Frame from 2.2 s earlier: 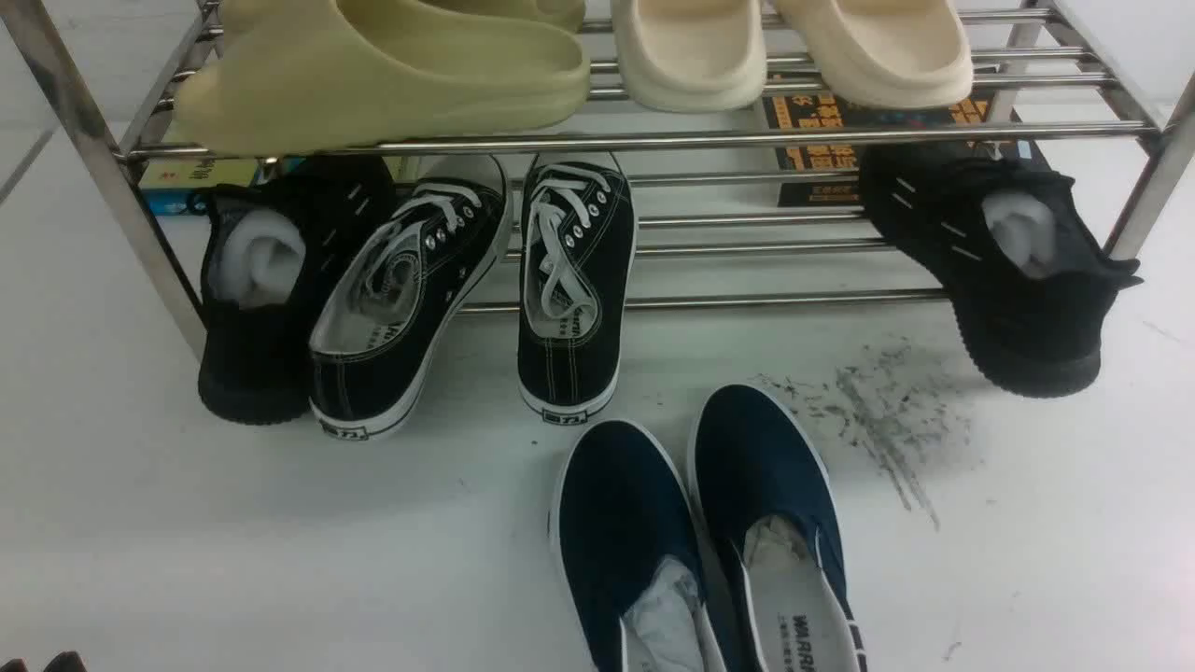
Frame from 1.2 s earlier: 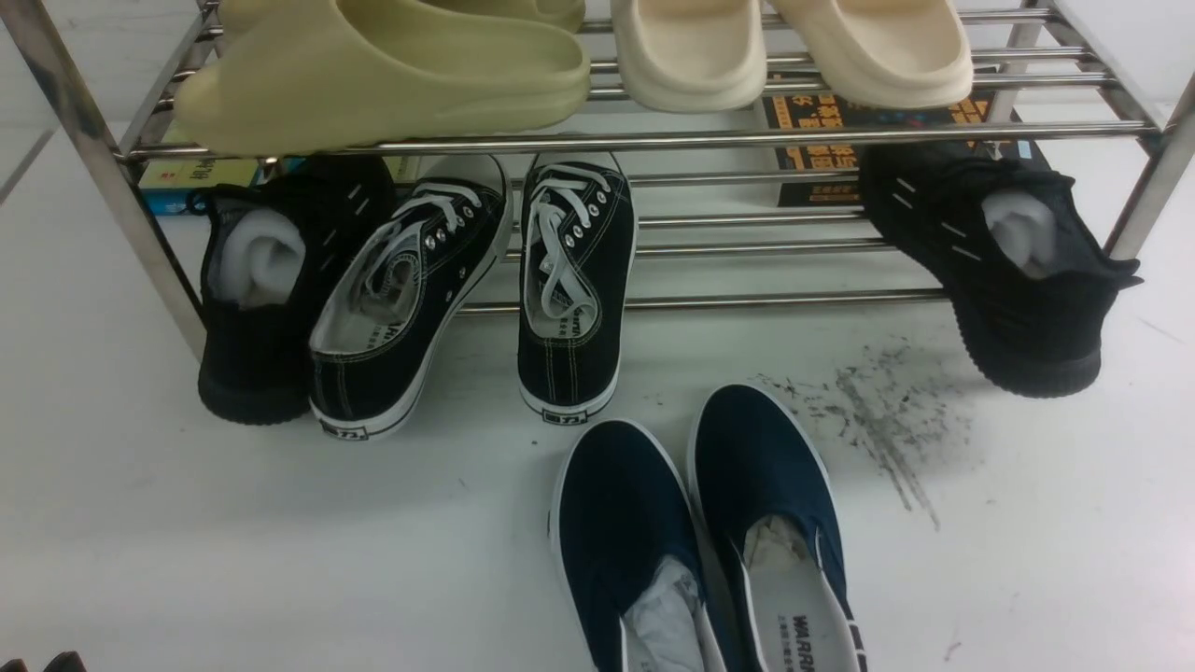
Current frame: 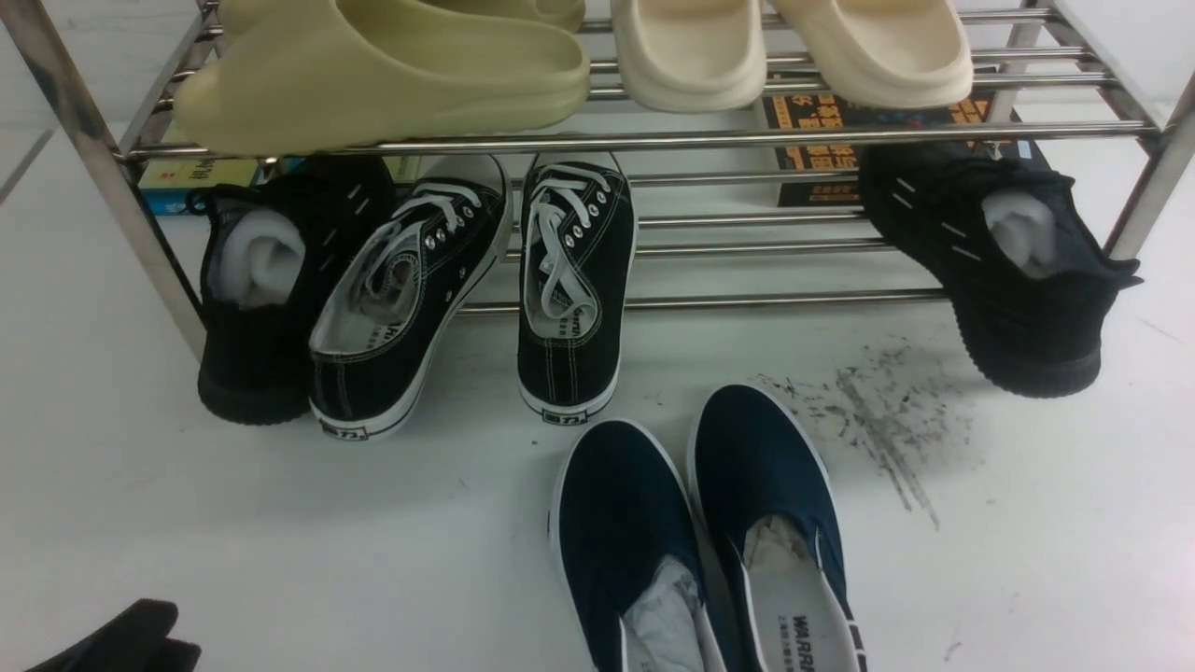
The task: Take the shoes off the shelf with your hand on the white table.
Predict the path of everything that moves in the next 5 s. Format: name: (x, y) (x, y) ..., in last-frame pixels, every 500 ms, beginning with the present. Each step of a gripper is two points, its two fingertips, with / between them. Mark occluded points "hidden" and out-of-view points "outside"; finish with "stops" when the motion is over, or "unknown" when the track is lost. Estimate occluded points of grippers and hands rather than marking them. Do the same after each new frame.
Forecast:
black canvas sneaker with white laces: (575, 284) (575, 284) (575, 284) (575, 284) (575, 284) (575, 284) (588, 294) (559, 328) (489, 436) (478, 545) (477, 544)
robot's left gripper: (152, 624)/(132, 588) (61, 483)/(60, 481) (232, 399)/(236, 397) (425, 301)/(480, 307) (525, 274)/(590, 278) (538, 304)/(598, 308) (573, 304)/(577, 304) (493, 256)/(495, 256) (365, 424)/(367, 424) (381, 622)/(383, 621) (323, 559)/(325, 558)

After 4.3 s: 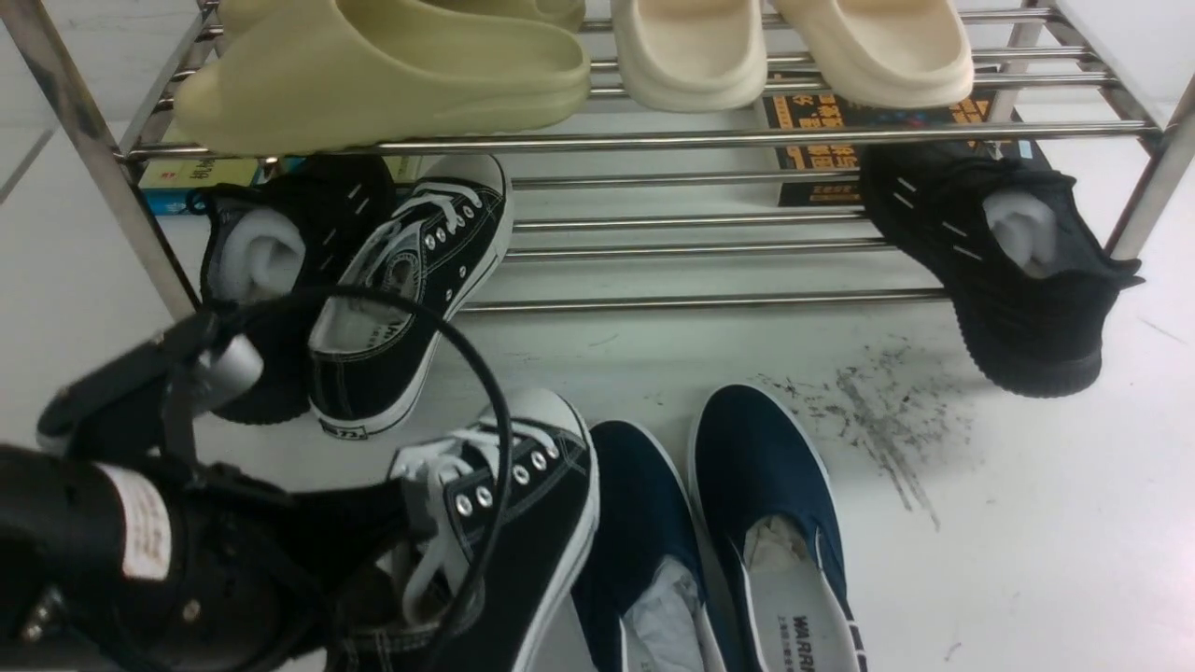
robot's left gripper: (369, 580)/(372, 579) (357, 577)/(359, 576) (361, 572)/(363, 571) (458, 657)/(461, 656) outside outside (365, 530)/(439, 538) (348, 295)/(423, 307) (424, 311)/(486, 329) (423, 295)/(485, 309) (414, 277)/(476, 293)

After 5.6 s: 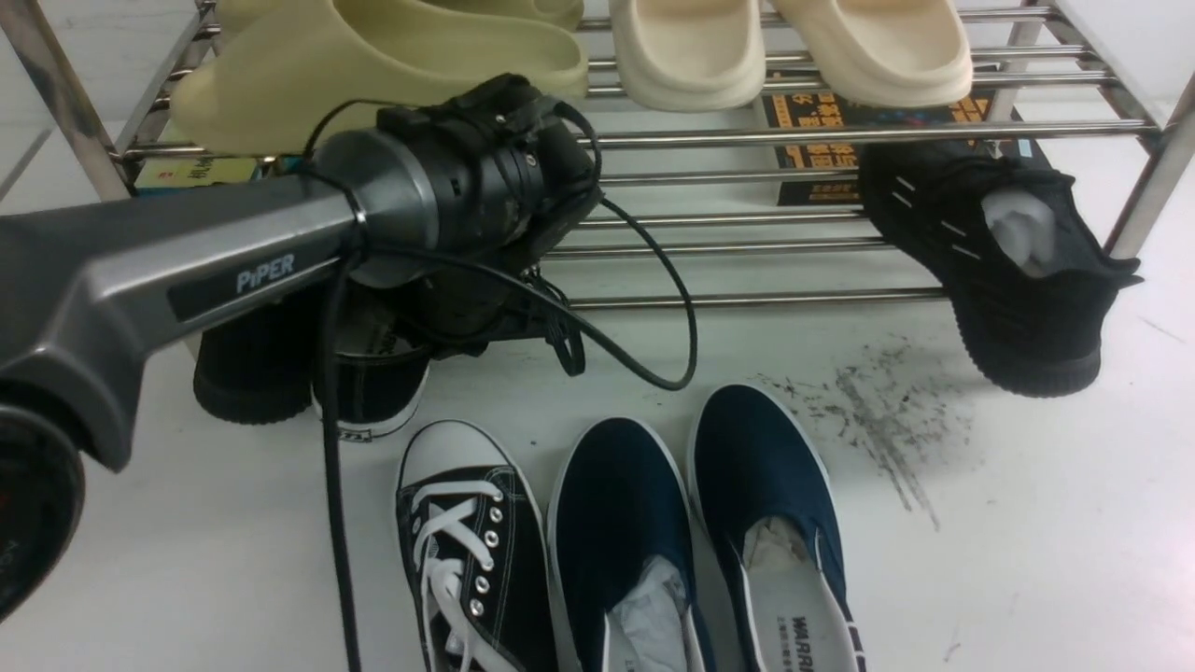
black canvas sneaker with white laces: (400, 302) (397, 332) (277, 414) (184, 528) (259, 558) (302, 555) (271, 574) (283, 615) (294, 607) (272, 593) (212, 582)
robot's left gripper: (453, 320)/(462, 324) (466, 307)/(470, 308) (350, 446)/(354, 447) (192, 663)/(196, 663) (307, 634)/(312, 634) (356, 618)/(361, 618) (311, 545)/(317, 545) (285, 665)/(290, 666) (357, 584)/(361, 584) (277, 530)/(283, 531) (244, 549)/(249, 550)

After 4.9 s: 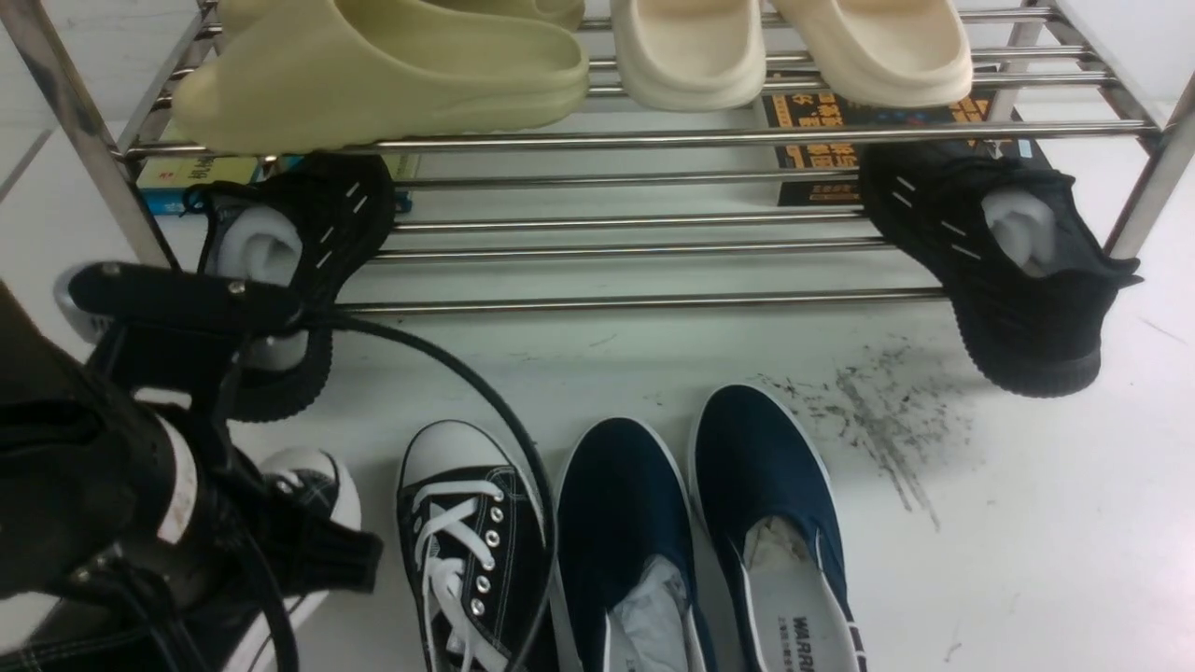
black canvas sneaker with white laces: (209, 582) (224, 581) (282, 573) (300, 571) (314, 568) stops
robot's left gripper: (240, 524)/(245, 525) (266, 540)/(270, 540) (340, 533)/(344, 534) (377, 569)/(381, 569) (350, 590)/(365, 592) (363, 575)/(417, 580) (193, 555)/(209, 555) outside outside (196, 654)/(198, 655) (299, 628)/(302, 631)

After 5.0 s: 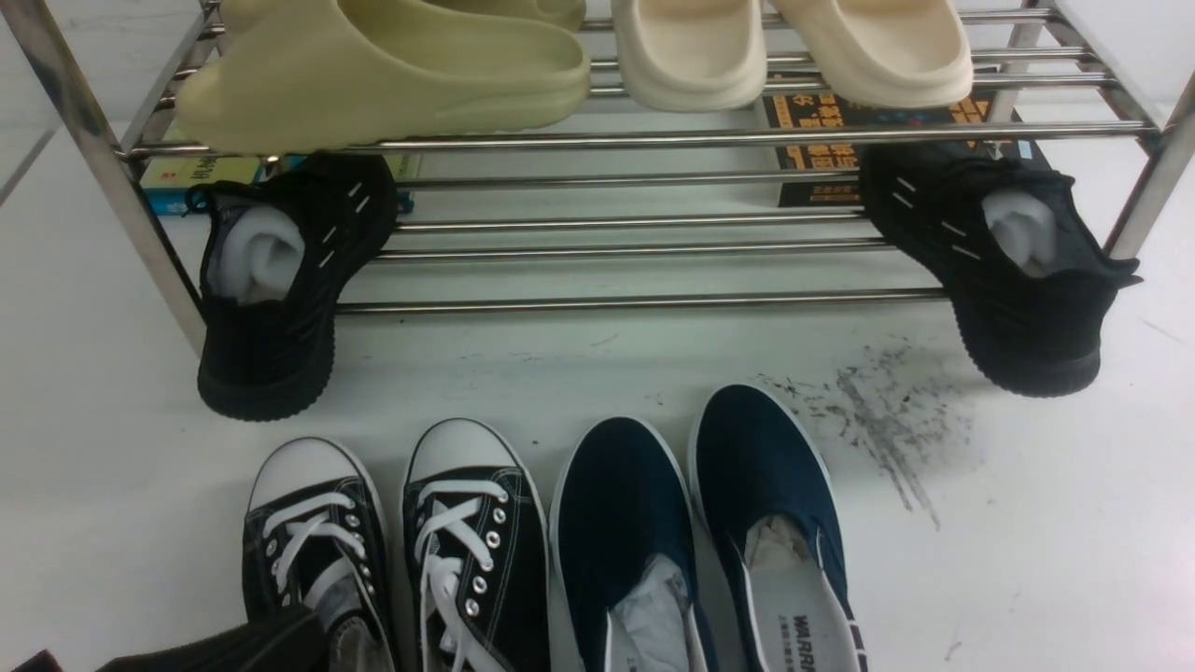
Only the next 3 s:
robot's left gripper: (299, 628)/(302, 631) (121, 612)/(127, 612) (42, 661)/(52, 660) (31, 660)/(44, 657) stops

